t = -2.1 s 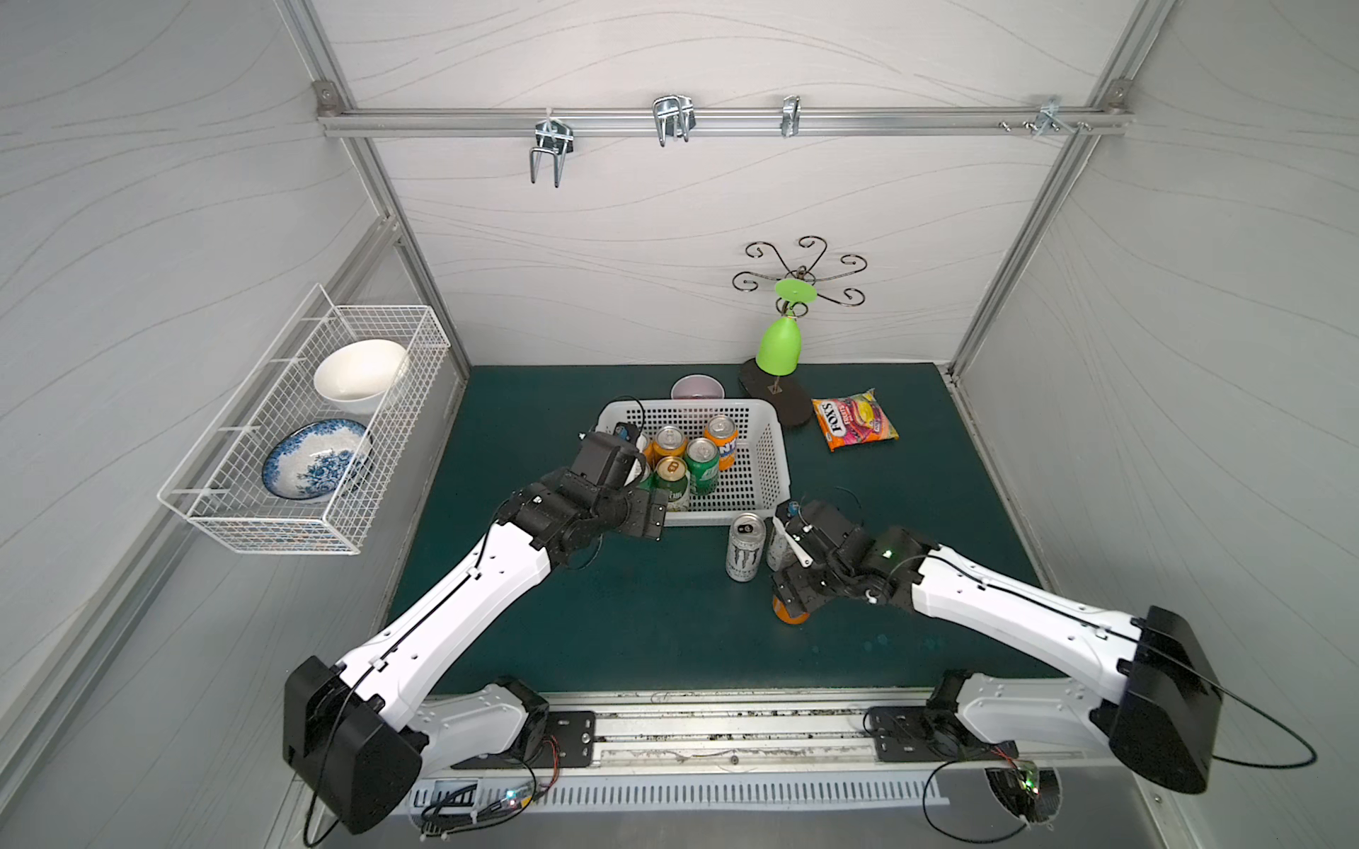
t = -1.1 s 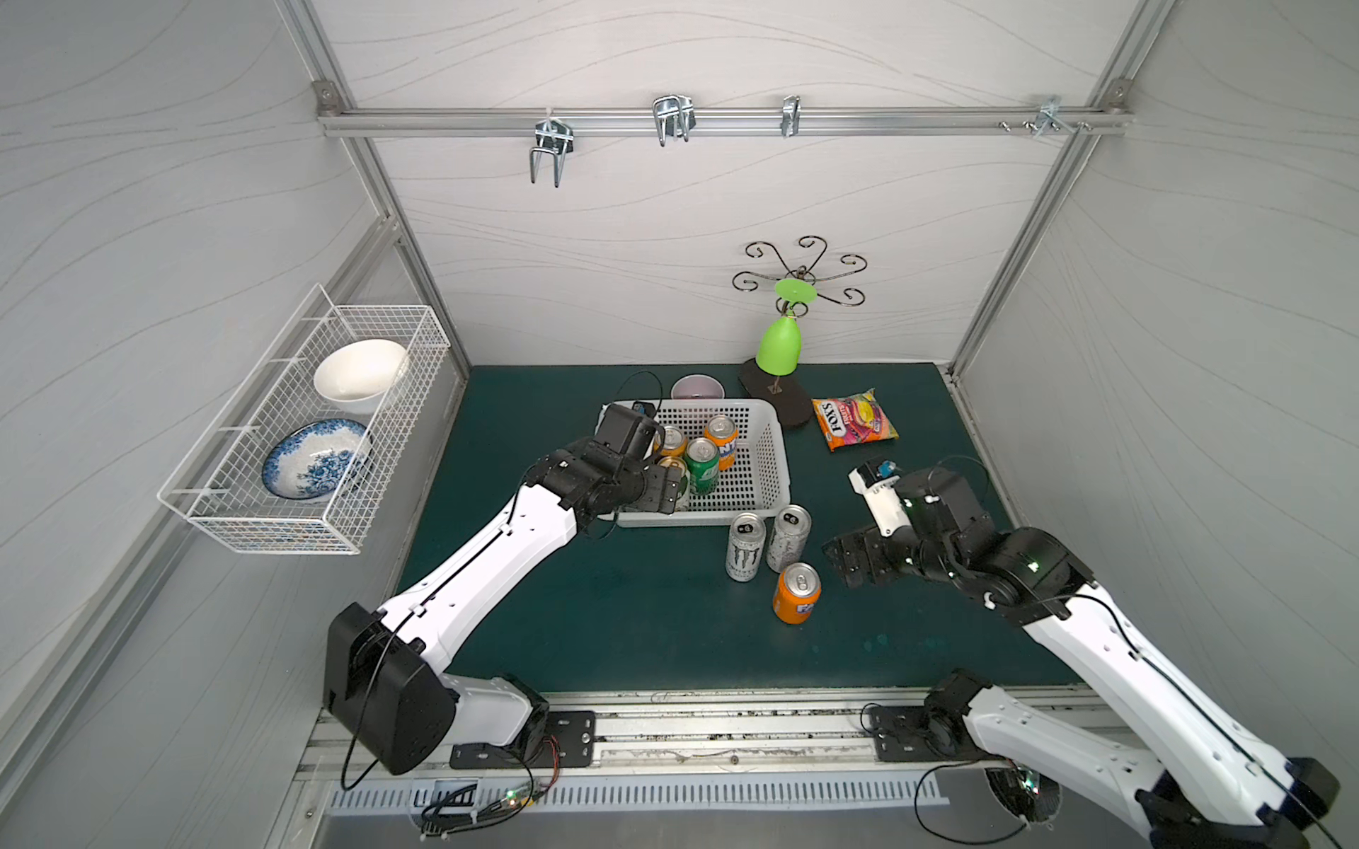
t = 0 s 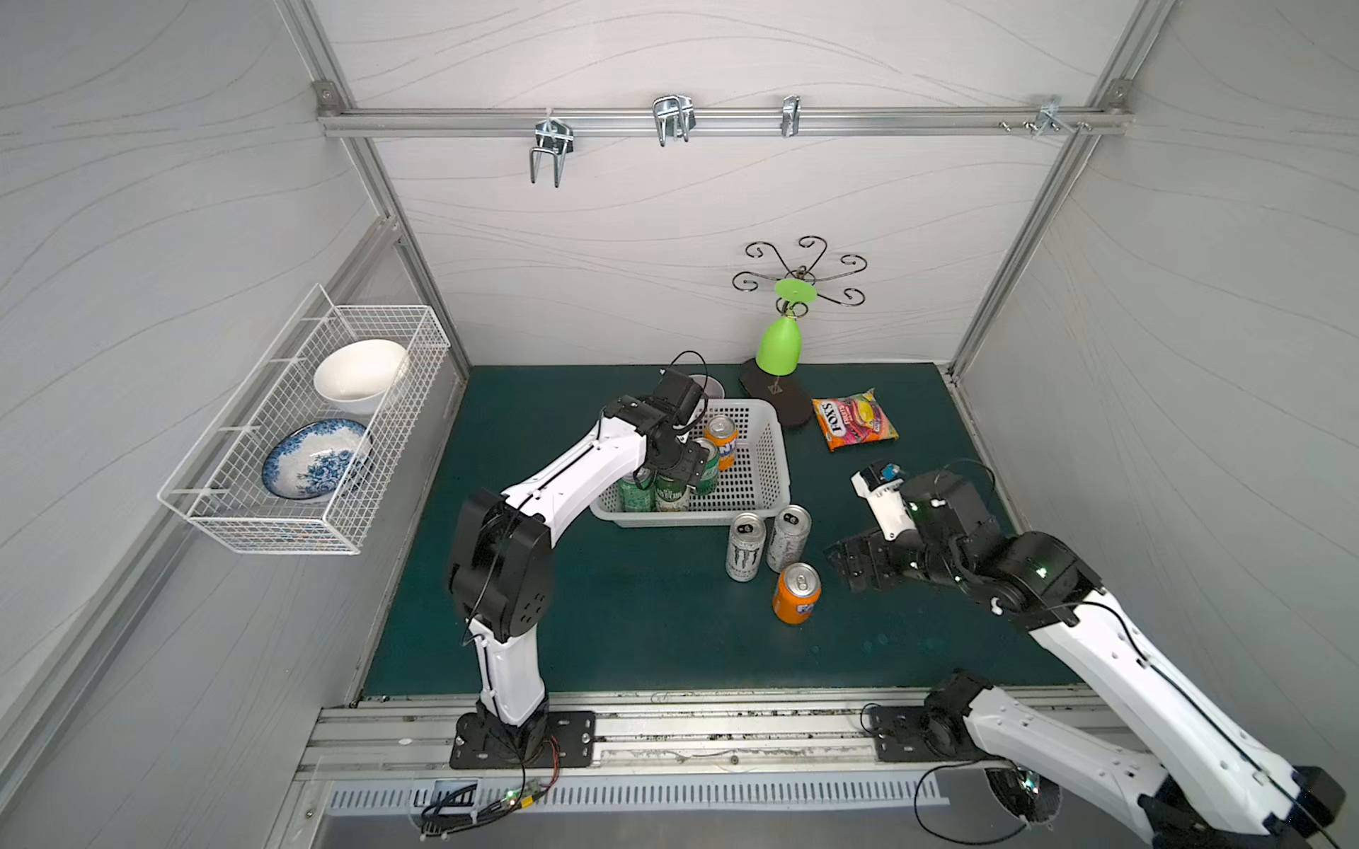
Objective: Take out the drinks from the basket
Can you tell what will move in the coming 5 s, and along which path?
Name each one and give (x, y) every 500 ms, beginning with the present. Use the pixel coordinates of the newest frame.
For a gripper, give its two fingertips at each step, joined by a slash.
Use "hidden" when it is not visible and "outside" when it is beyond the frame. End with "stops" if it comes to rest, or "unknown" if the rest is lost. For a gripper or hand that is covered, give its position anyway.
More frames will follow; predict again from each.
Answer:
dark green can with gold top: (671, 482) (670, 482) (669, 484) (669, 484) (669, 484) (667, 469) (660, 478) (657, 526) (658, 549) (675, 557) (687, 560)
left gripper: (679, 488)/(703, 458) (673, 488)/(697, 460) (668, 492)/(695, 468) (667, 491)/(691, 475) (667, 490)/(690, 475) (667, 478)/(688, 456) (669, 495)/(686, 465) (656, 545)/(675, 515) (658, 570)/(679, 541) (675, 575)/(698, 547) (687, 576)/(709, 549)

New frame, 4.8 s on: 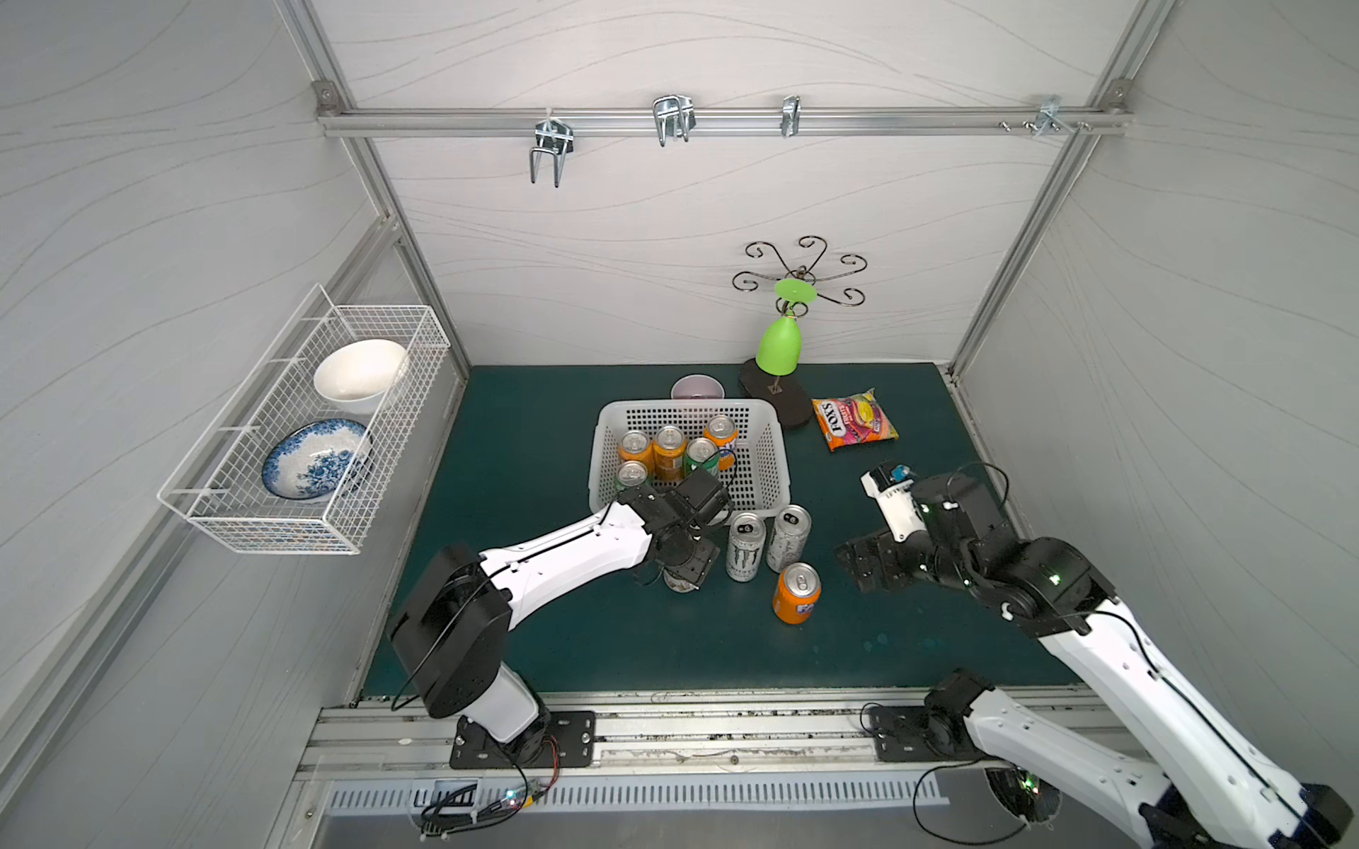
left gripper: (684, 579)/(707, 552) (690, 573)/(711, 545) (690, 573)/(711, 545) (688, 575)/(716, 541) (689, 571)/(716, 536) (680, 554)/(702, 518) (654, 518)/(667, 480) (643, 490)/(658, 454) (638, 489)/(658, 456) (634, 493)/(658, 464) (631, 495)/(655, 470)

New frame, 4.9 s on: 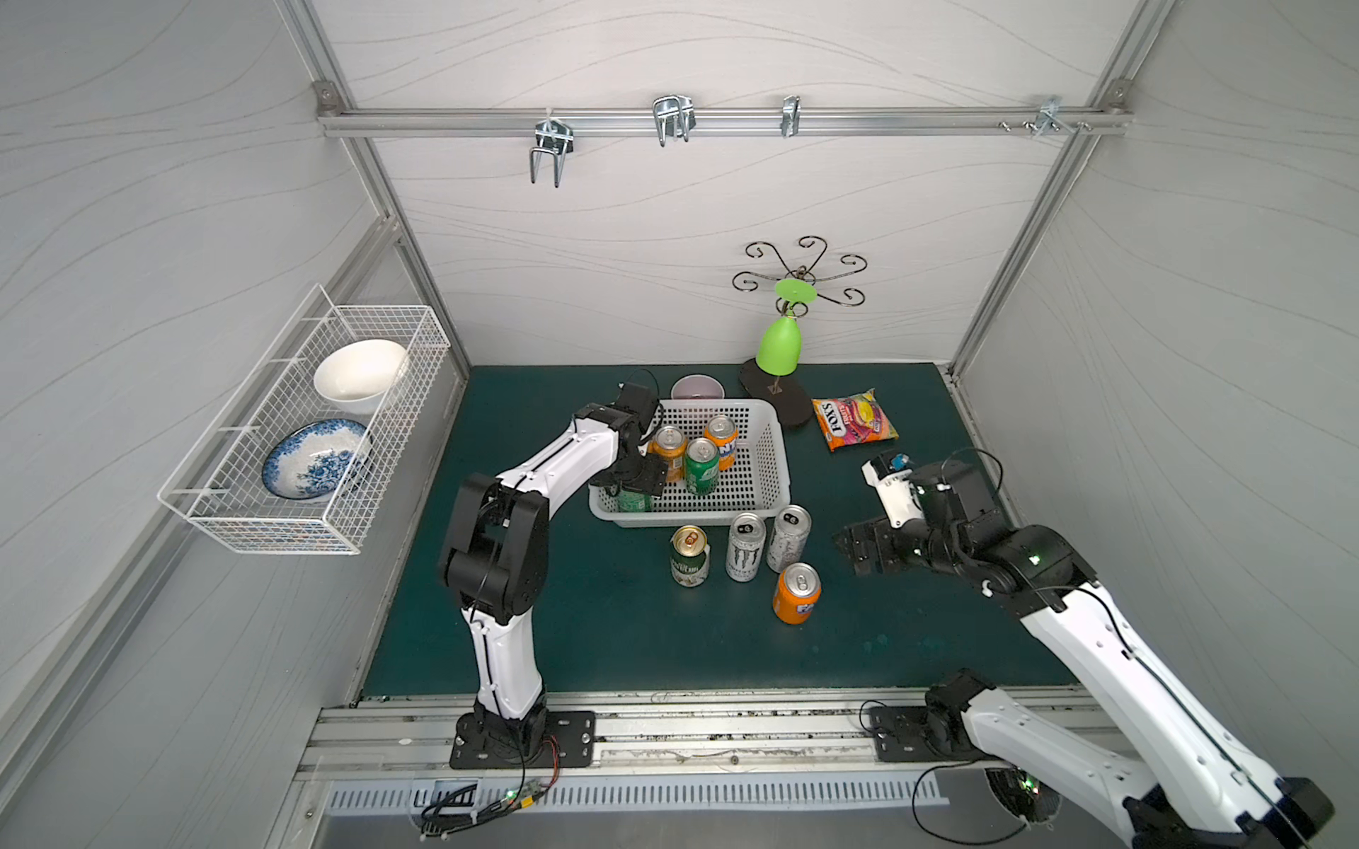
green soda can: (633, 486) (633, 486) (628, 488) (624, 487) (620, 485) (618, 503) (618, 536) (626, 551) stops
left gripper: (631, 495)/(656, 469) (631, 495)/(652, 475) (629, 495)/(649, 474) (627, 491)/(645, 467) (628, 492)/(643, 463) (629, 517)/(642, 484) (626, 550)/(641, 516) (631, 564)/(648, 532) (637, 567)/(654, 537) stops

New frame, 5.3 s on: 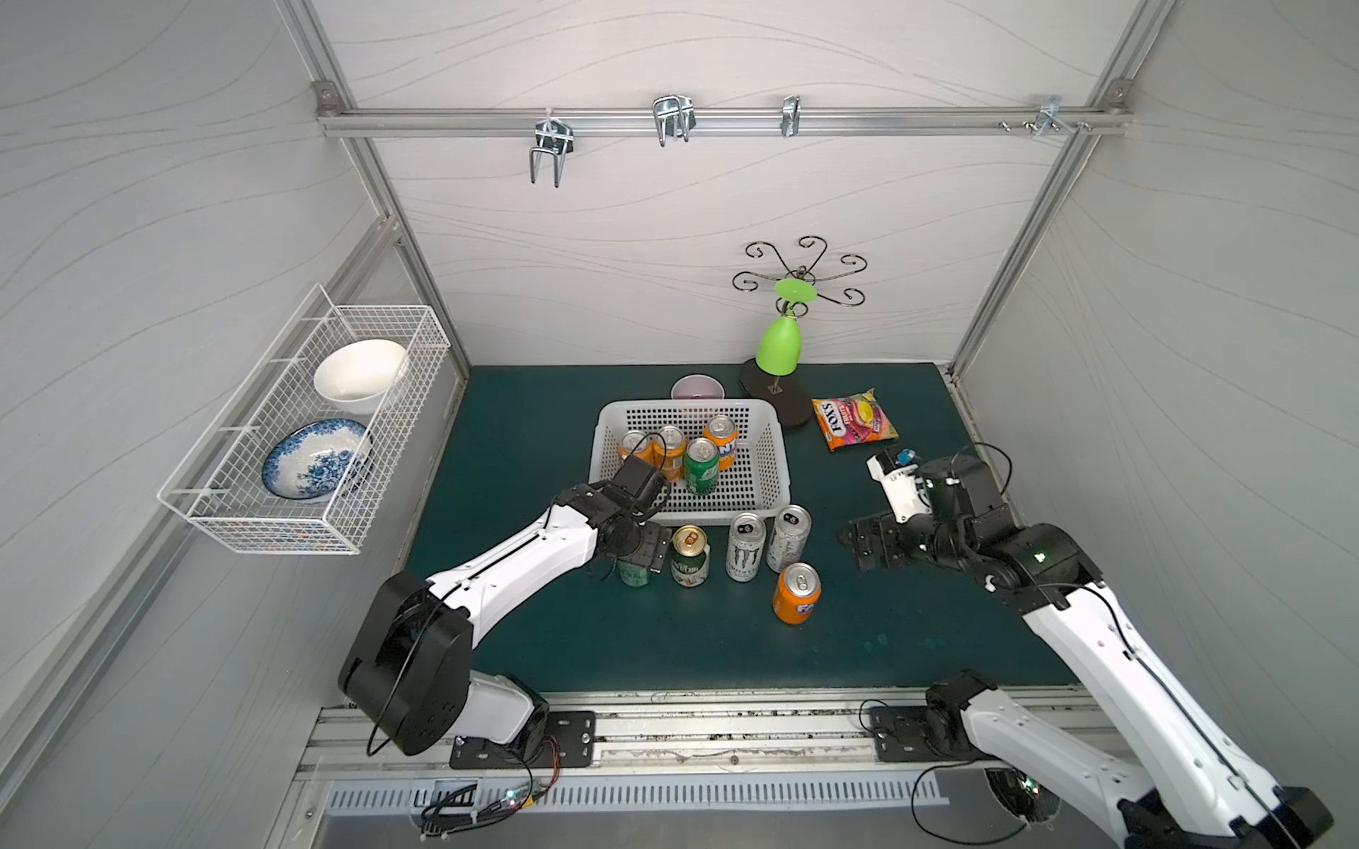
left gripper: (641, 571)/(665, 535) (637, 552)/(648, 512) (612, 548)/(616, 503) stops
right gripper: (841, 529)/(858, 567) (835, 514)/(854, 552) (795, 483)/(816, 517) (739, 460)/(760, 491) (696, 454)/(718, 484) (681, 455)/(704, 484) (680, 457)/(704, 483) (683, 458)/(705, 481) (687, 458)/(707, 480) (692, 452)/(713, 476) (699, 447)/(721, 474)

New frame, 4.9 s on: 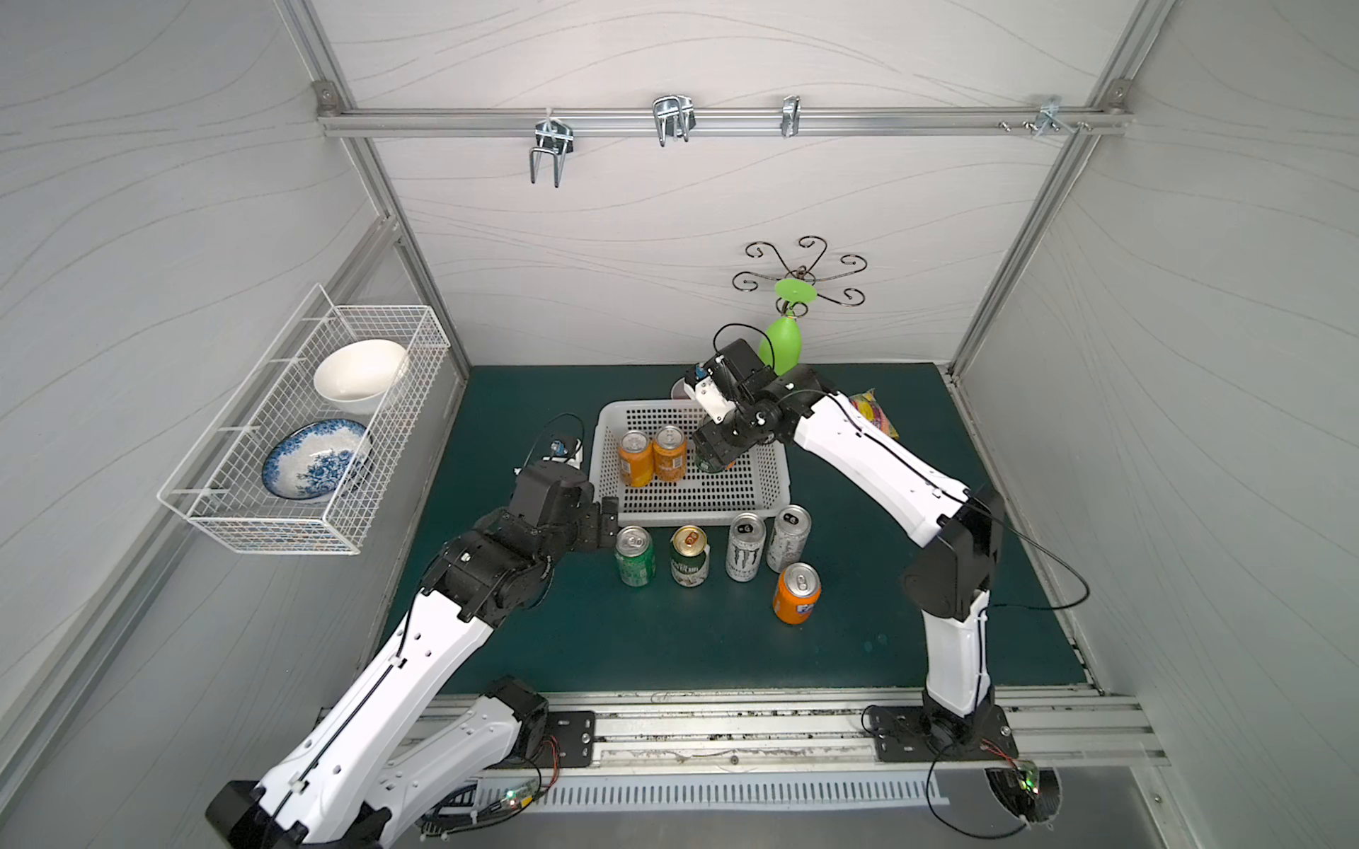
green soda can: (711, 448) (719, 476) (740, 524) (745, 561) (743, 590) (735, 603) stops
right gripper: (696, 439)/(718, 465) (708, 479)/(733, 510) (733, 535)/(759, 569) (741, 577)/(766, 610) (735, 603)/(758, 635) (720, 609)/(743, 641) (718, 607)/(741, 637) (716, 605)/(739, 636) (716, 603)/(739, 635) (710, 598)/(738, 636) (711, 592)/(737, 630)

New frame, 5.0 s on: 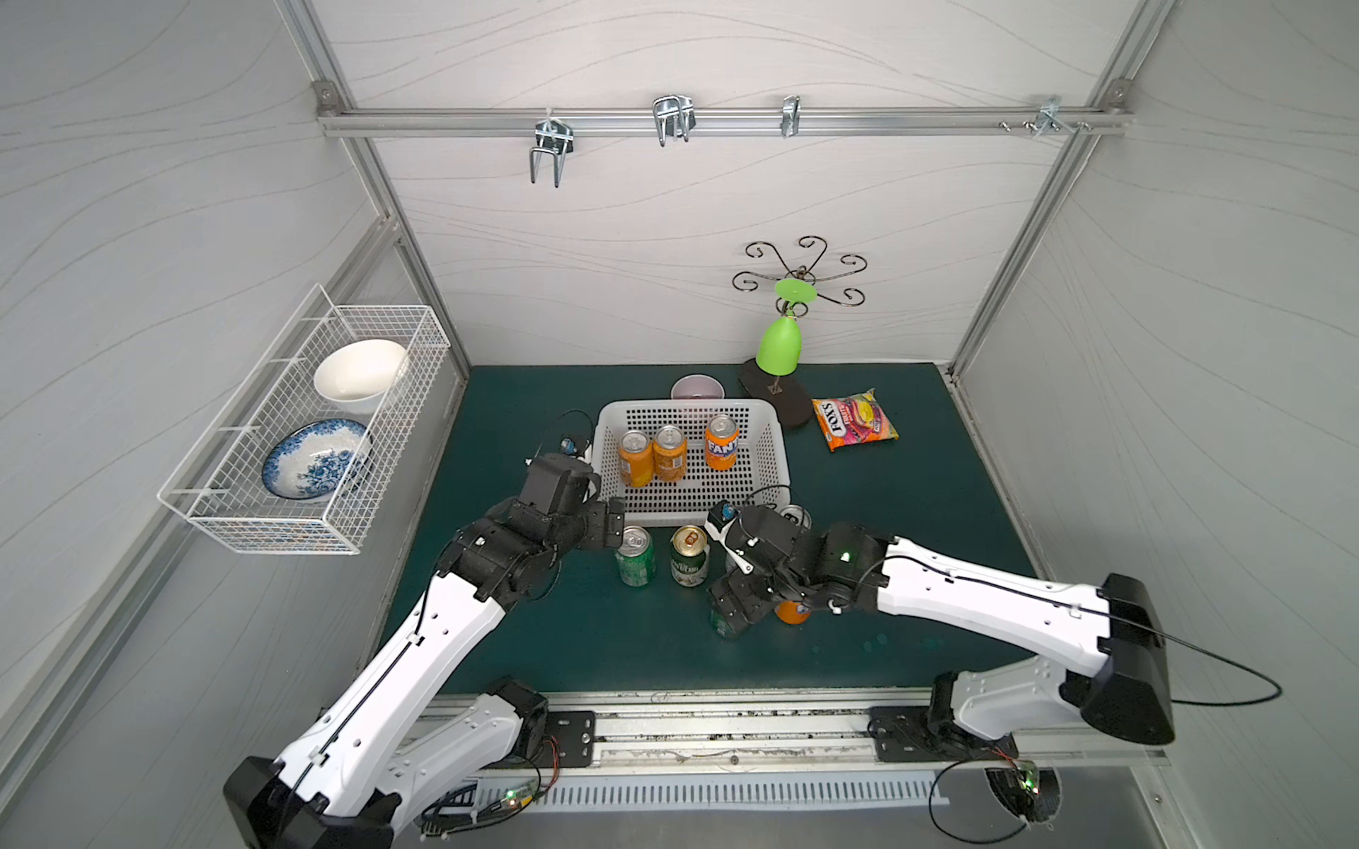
left gripper: (616, 545)/(622, 501) (618, 545)/(624, 503) (620, 545)/(624, 503) (625, 534)/(632, 492) (639, 497)/(648, 458) (641, 475)/(652, 441) (643, 471)/(658, 437) (639, 469)/(658, 439) (635, 465)/(652, 441) (631, 461)/(646, 433) (624, 461)/(637, 429)
right gripper: (711, 592)/(737, 630) (748, 562)/(773, 600) (819, 518)/(837, 557) (858, 501)/(871, 542) stops

